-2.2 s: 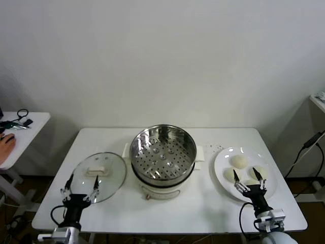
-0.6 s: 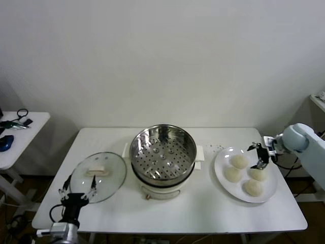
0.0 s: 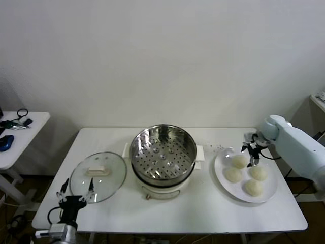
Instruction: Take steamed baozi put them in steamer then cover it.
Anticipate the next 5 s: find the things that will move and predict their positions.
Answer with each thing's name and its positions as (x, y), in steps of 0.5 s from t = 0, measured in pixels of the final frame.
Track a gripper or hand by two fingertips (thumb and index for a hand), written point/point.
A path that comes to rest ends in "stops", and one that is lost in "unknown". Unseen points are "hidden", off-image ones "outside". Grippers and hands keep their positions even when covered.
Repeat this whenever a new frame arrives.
white baozi: (239, 162) (239, 162) (239, 162) (238, 159) (223, 138) (200, 119) (177, 128) (165, 140) (164, 145) stops
robot's left gripper: (67, 178)/(91, 178) (66, 180)/(89, 179) (65, 180)/(89, 180) (65, 182)/(89, 181) (67, 182)/(90, 182) (69, 186)/(93, 185) (69, 186)/(93, 187) stops
robot's right gripper: (242, 153)/(247, 168) (239, 155)/(245, 170) (240, 157)/(245, 169) (240, 152)/(245, 164) (224, 126)/(233, 137) (188, 115)/(202, 121) (162, 128)/(177, 129) (158, 142)/(173, 141) (156, 144)/(174, 143) (160, 134)/(179, 133) (191, 124)/(207, 135)

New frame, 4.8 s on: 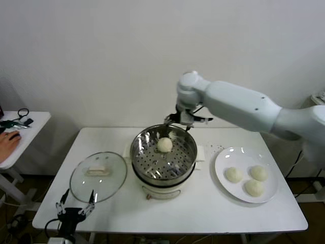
white baozi: (233, 175) (233, 175) (233, 175) (233, 175) (233, 174) (232, 161) (212, 141) (181, 121) (159, 139) (149, 154) (148, 158)
robot's left gripper: (68, 189)/(92, 190) (68, 189)/(92, 190) (67, 191)/(91, 191) (67, 193)/(91, 193) (68, 192)/(92, 192) (69, 192)/(93, 192) (74, 191)/(98, 192) (75, 194)/(99, 196) (74, 193)/(97, 195) stops
robot's right gripper: (175, 127)/(193, 132) (217, 133)/(228, 150) (233, 158)/(239, 176) (234, 166)/(238, 183) (233, 169)/(236, 183) (233, 156)/(236, 169) (213, 123)/(215, 136) (178, 118)/(180, 132) (157, 136)/(158, 151) (150, 150)/(152, 164) (152, 151)/(154, 168)

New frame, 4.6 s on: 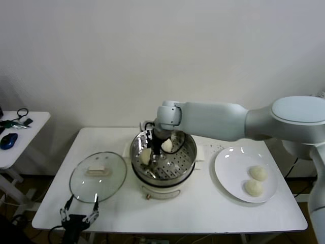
white baozi: (253, 188) (253, 188) (253, 188) (253, 188) (253, 188) (253, 188) (253, 188) (253, 186) (236, 167) (216, 142) (195, 136)
robot's left gripper: (73, 194)/(97, 196) (73, 195)/(97, 197) (73, 195)/(97, 197) (73, 195)/(97, 197) (71, 198)/(95, 199) (73, 200)/(97, 201) (73, 203)/(96, 204) (73, 203)/(97, 204) (73, 205)/(96, 205) (71, 208)/(95, 208) (70, 209)/(94, 208)
robot's right gripper: (150, 151)/(152, 165) (153, 150)/(155, 167) (172, 136)/(176, 154) (214, 141)/(219, 159) (243, 165)/(250, 184) (254, 178)/(261, 196) (253, 179)/(260, 197) (252, 181)/(258, 196) (240, 162)/(249, 175) (215, 130)/(230, 137) (178, 138)/(195, 138)

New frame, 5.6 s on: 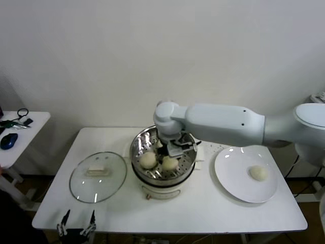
white baozi: (170, 163) (168, 170) stops
white baozi: (258, 173) (258, 173) (258, 173) (258, 173) (258, 173) (258, 173) (258, 173) (258, 173) (258, 173) (259, 171) (234, 150)
robot's left gripper: (69, 210)/(93, 209) (70, 210)/(93, 209) (70, 210)/(93, 210) (71, 207)/(94, 207) (71, 201)/(94, 201) (69, 202)/(93, 202) (66, 203)/(90, 202) (64, 205)/(88, 204) (64, 206)/(88, 205) (64, 205)/(89, 204) (69, 198)/(94, 198)
robot's right gripper: (163, 165)/(179, 162) (161, 173)/(178, 170) (160, 170)/(180, 167) (171, 141)/(191, 146) (208, 129)/(220, 145) (243, 143)/(250, 161) (263, 156)/(268, 173) (261, 163)/(266, 180) (258, 167)/(263, 183) (258, 166)/(263, 179) (247, 143)/(250, 156)

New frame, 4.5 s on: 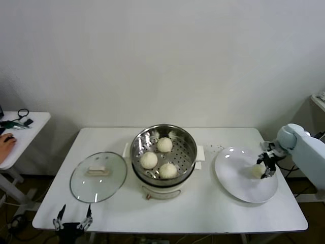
white baozi: (259, 171) (234, 150) (209, 130) (188, 131) (181, 144) (181, 154) stops
human hand: (0, 142)/(11, 134) (0, 141)/(8, 132) (0, 139)/(5, 130) outside outside outside outside outside outside outside outside
robot's left gripper: (64, 205)/(89, 204) (69, 198)/(94, 198) (78, 196)/(101, 196) (81, 195)/(104, 197) (81, 193)/(104, 195) (82, 192)/(105, 194) (82, 192)/(105, 194) (78, 188)/(102, 190) (76, 183)/(100, 185) (71, 178)/(95, 181) (78, 169)/(94, 181)
robot's right gripper: (258, 166)/(263, 179) (247, 143)/(250, 156) (211, 118)/(213, 132) (187, 126)/(189, 140) (182, 143)/(184, 157) (184, 147)/(187, 163) (183, 142)/(186, 159) (181, 128)/(182, 146) (195, 119)/(188, 136) (214, 120)/(200, 133) (231, 138)/(214, 145)

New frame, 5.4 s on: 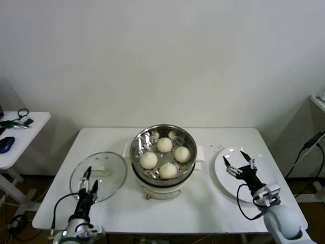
glass lid with cream handle: (98, 177) (98, 177) (98, 177) (98, 177) (99, 176) (97, 176) (90, 172) (80, 164) (94, 154) (124, 149) (149, 150)
robot's left gripper: (90, 167)/(98, 180) (95, 163)/(98, 176) (95, 158)/(96, 170) (96, 155)/(98, 166) (99, 157)/(100, 164) (100, 161)/(100, 162) (92, 156)/(92, 157) (77, 149)/(78, 150) (91, 133)/(91, 134) (125, 128)/(126, 129) (151, 127)/(151, 128)
robot's right gripper: (241, 152)/(223, 157) (249, 159)/(231, 163) (248, 161)/(230, 165) (247, 163)/(229, 168) (244, 165)/(226, 170) (242, 167)/(224, 172) (243, 165)/(225, 171) (243, 162)/(225, 168) (239, 158)/(221, 164) (239, 154)/(222, 160) (244, 155)/(226, 160)

